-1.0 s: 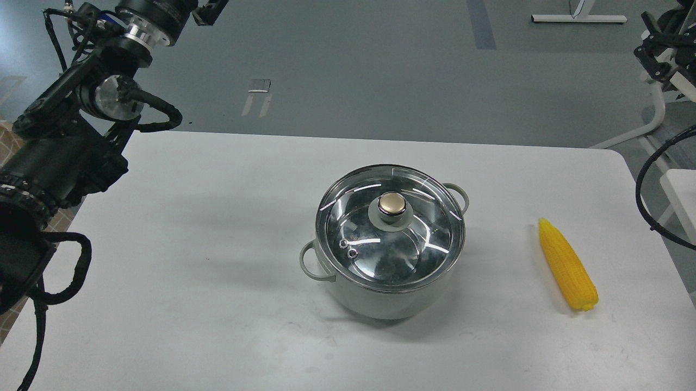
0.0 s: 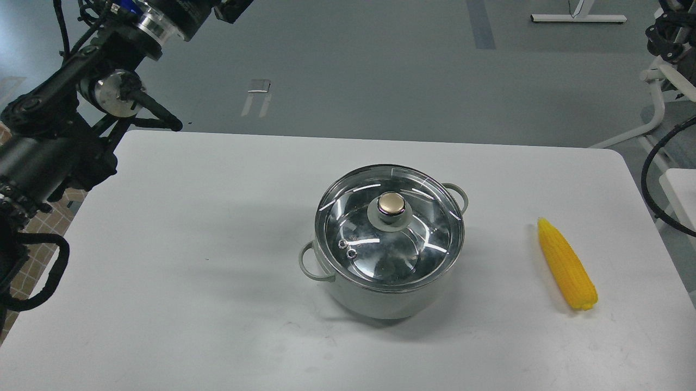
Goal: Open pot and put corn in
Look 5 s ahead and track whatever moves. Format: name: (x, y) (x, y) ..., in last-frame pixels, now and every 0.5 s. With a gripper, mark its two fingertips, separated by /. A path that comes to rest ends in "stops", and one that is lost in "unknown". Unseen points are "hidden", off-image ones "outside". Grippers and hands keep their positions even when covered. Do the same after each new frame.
glass pot lid with brass knob: (390, 226) (390, 226) (390, 226) (390, 226) (390, 226) (390, 226) (394, 219) (345, 169) (193, 203) (184, 241) (187, 250)
robot's left gripper: outside (407, 83)/(377, 77) (451, 200)/(431, 166) (422, 217)/(404, 186) (406, 214)/(388, 183) (404, 218)/(389, 194) (407, 210)/(397, 194) (345, 131)/(335, 116) (197, 183)/(185, 174) (189, 223)/(176, 217) (197, 232)/(170, 219)
robot's right gripper: outside outside outside outside/(690, 2) outside/(686, 3) outside/(685, 2) outside/(684, 3) outside/(685, 4) outside/(681, 9) outside/(677, 18) outside/(676, 23)

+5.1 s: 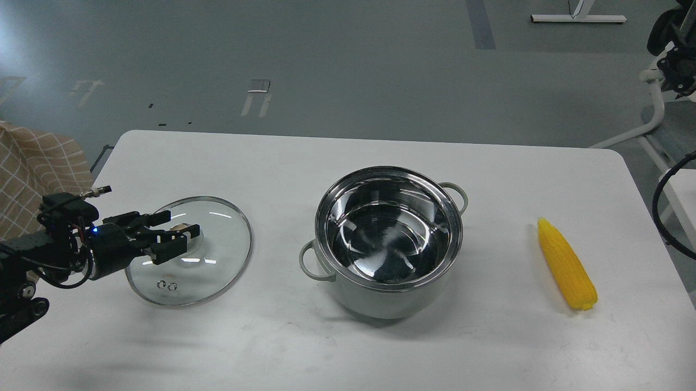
yellow corn cob: (568, 265) (568, 265) (568, 265) (568, 265) (568, 264) (554, 242) (477, 159) (424, 172) (406, 212) (393, 242) (399, 239)
robot's left gripper: (198, 229)/(170, 217) (182, 83)/(159, 91) outside outside outside outside outside outside outside outside outside
robot's right gripper: outside/(675, 24) outside outside (578, 194)/(620, 200) (552, 263)/(576, 264) (568, 243)/(568, 243) (506, 135)/(506, 135) (408, 183)/(408, 183) (397, 217)/(423, 208) (397, 201)/(430, 192) outside

